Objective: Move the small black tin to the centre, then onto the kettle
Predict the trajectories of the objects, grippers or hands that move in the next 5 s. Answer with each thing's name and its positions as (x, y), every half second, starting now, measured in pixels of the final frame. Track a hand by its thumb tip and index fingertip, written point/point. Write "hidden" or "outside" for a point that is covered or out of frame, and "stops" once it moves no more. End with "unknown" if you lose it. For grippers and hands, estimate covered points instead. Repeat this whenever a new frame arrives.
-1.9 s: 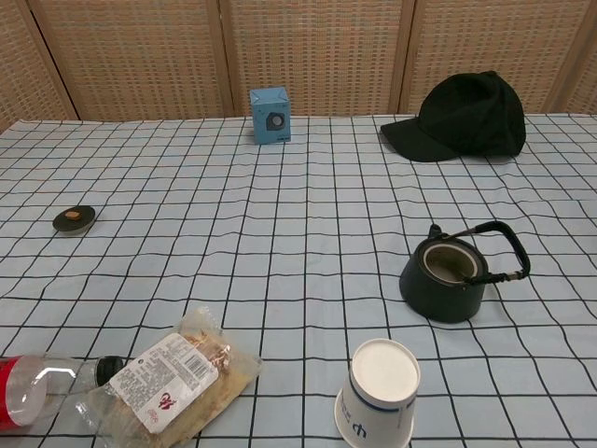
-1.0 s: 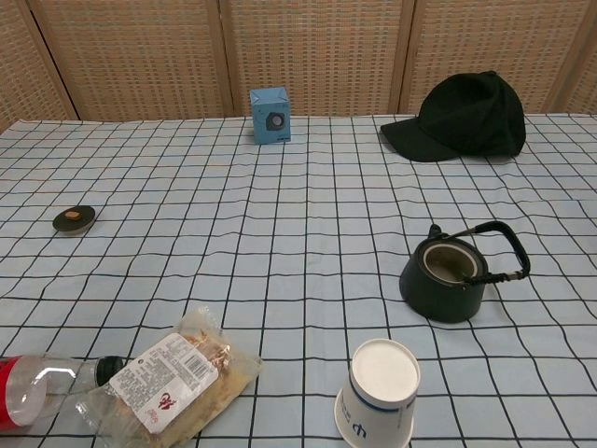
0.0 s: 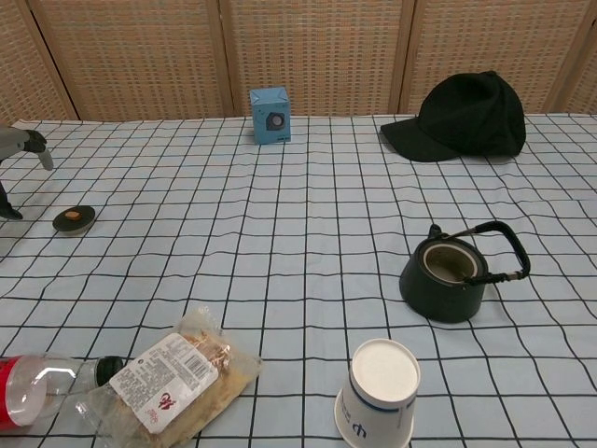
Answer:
small round black lid with brown knob: (74, 220) (74, 220) (71, 222) (66, 214) (146, 196) (238, 202) (279, 218) (283, 222) stops
left robot hand: (20, 217)/(49, 168) (50, 231)/(76, 191) (61, 237)/(84, 203) (56, 231)/(80, 199) (136, 214)/(161, 180) (228, 221)/(252, 186) (259, 226)/(290, 170) (165, 206)/(205, 123) outside outside outside

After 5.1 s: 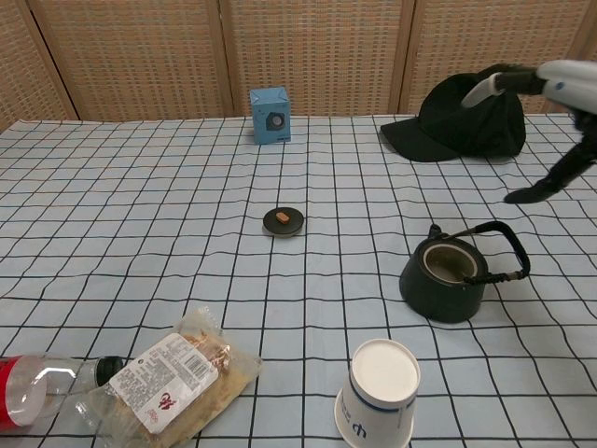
small round black lid with brown knob: (283, 222) (283, 222) (283, 222) (283, 222) (283, 222) (284, 224) (284, 212) (329, 180) (429, 170) (448, 208) (437, 234)
right robot hand: (507, 199)/(465, 104) (361, 212)/(336, 150) (323, 219)/(304, 170) (297, 231)/(282, 189) (286, 238)/(271, 197) (289, 242)/(276, 207) (289, 230)/(277, 196) (334, 202)/(319, 163) (436, 195)/(415, 150) (458, 233)/(432, 186) (445, 258)/(421, 212)

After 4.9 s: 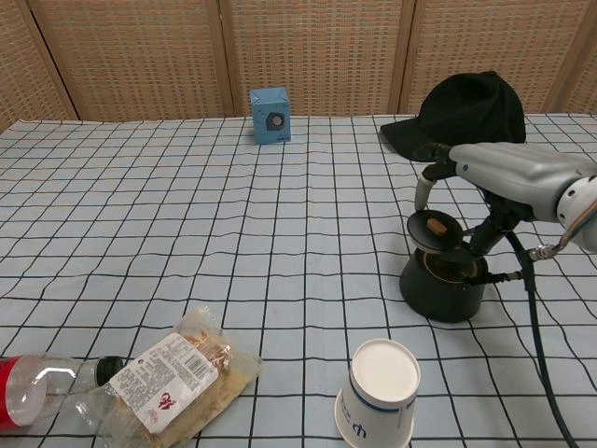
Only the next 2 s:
small round black lid with brown knob: (435, 231) (444, 245) (451, 250) (454, 254) (451, 260)
right robot hand: (443, 256)/(420, 209) (452, 268)/(428, 222) (460, 273)/(435, 228) (465, 274)/(435, 227) (465, 274)/(431, 217)

